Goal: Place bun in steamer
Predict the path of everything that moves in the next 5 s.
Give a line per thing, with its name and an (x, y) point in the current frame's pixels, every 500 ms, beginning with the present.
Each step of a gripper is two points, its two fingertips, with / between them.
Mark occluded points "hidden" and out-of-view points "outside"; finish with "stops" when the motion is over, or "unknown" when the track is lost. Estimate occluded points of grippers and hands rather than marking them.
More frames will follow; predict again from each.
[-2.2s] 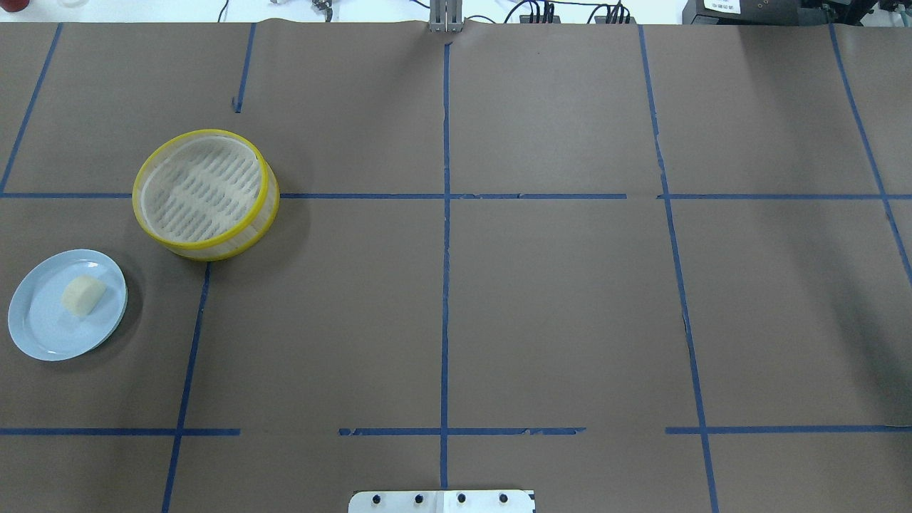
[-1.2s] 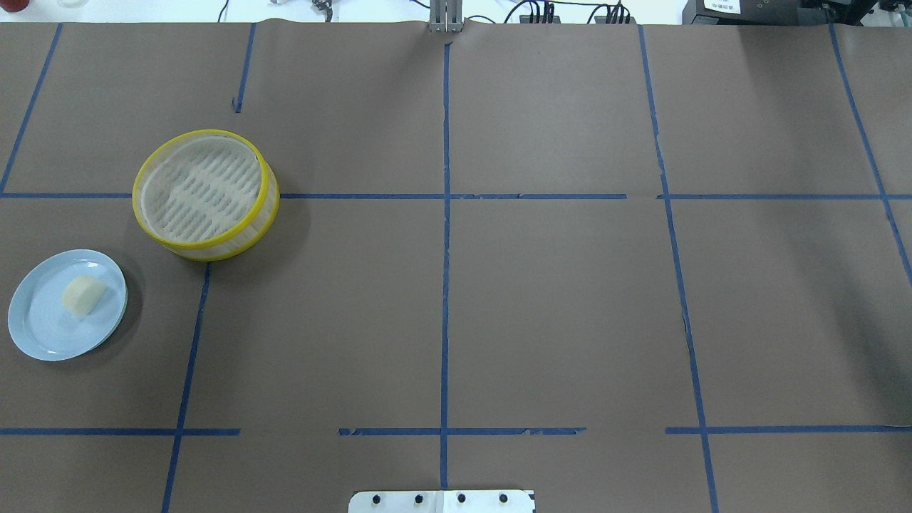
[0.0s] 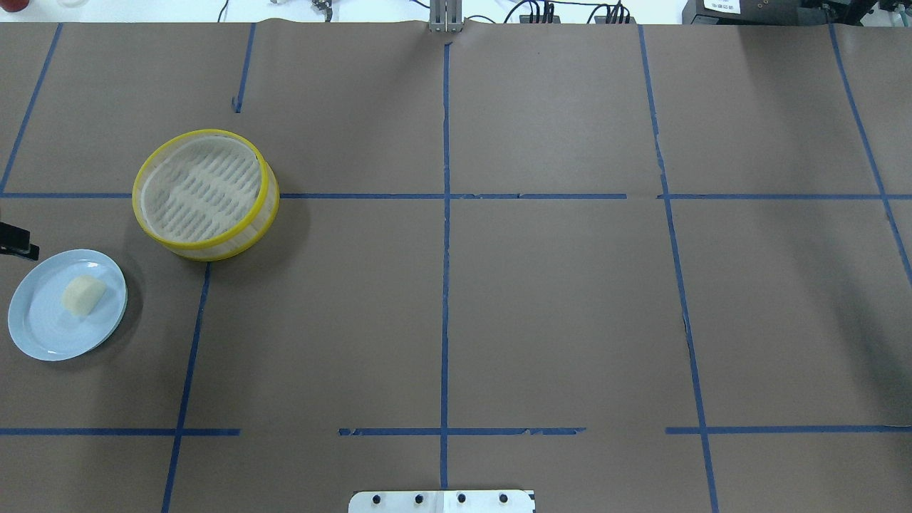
white bun: (83, 295) (83, 295) (83, 295) (83, 295) (83, 295) (83, 295) (84, 294) (86, 294) (67, 265) (38, 224) (10, 183)
robot's left gripper: outside/(55, 270) (31, 294)/(86, 287) (54, 294)/(107, 289) (55, 296)/(109, 291) (56, 298)/(105, 294) (64, 298)/(104, 294) (73, 298)/(96, 296) (76, 296)/(92, 295) (72, 295)/(85, 295) outside/(14, 253) outside/(1, 150)

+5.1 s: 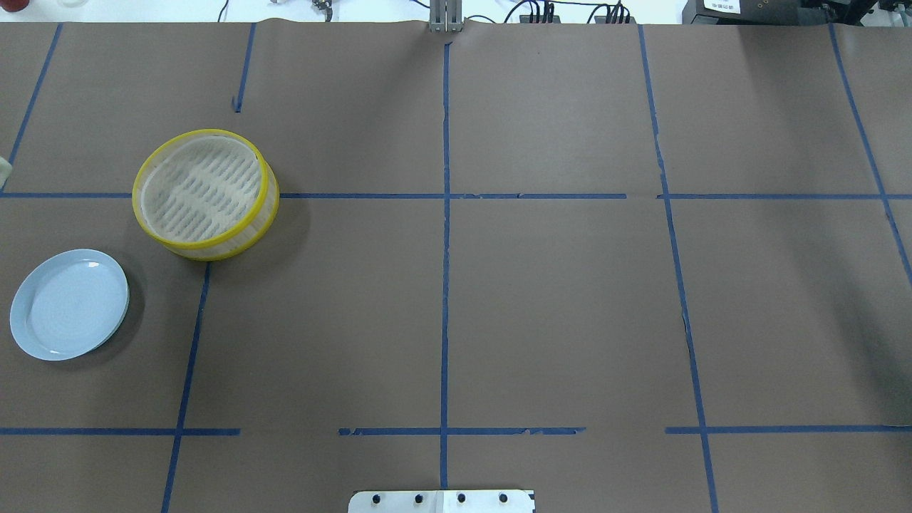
white bun: (1, 171) (139, 155) (191, 182) (200, 188) stops
robot's left gripper: (6, 128)/(25, 129) (136, 157)/(152, 156) (190, 187)/(205, 187) (191, 190)/(205, 190) (186, 188)/(205, 188) (168, 178)/(221, 177) (100, 152)/(158, 153) outside outside outside outside

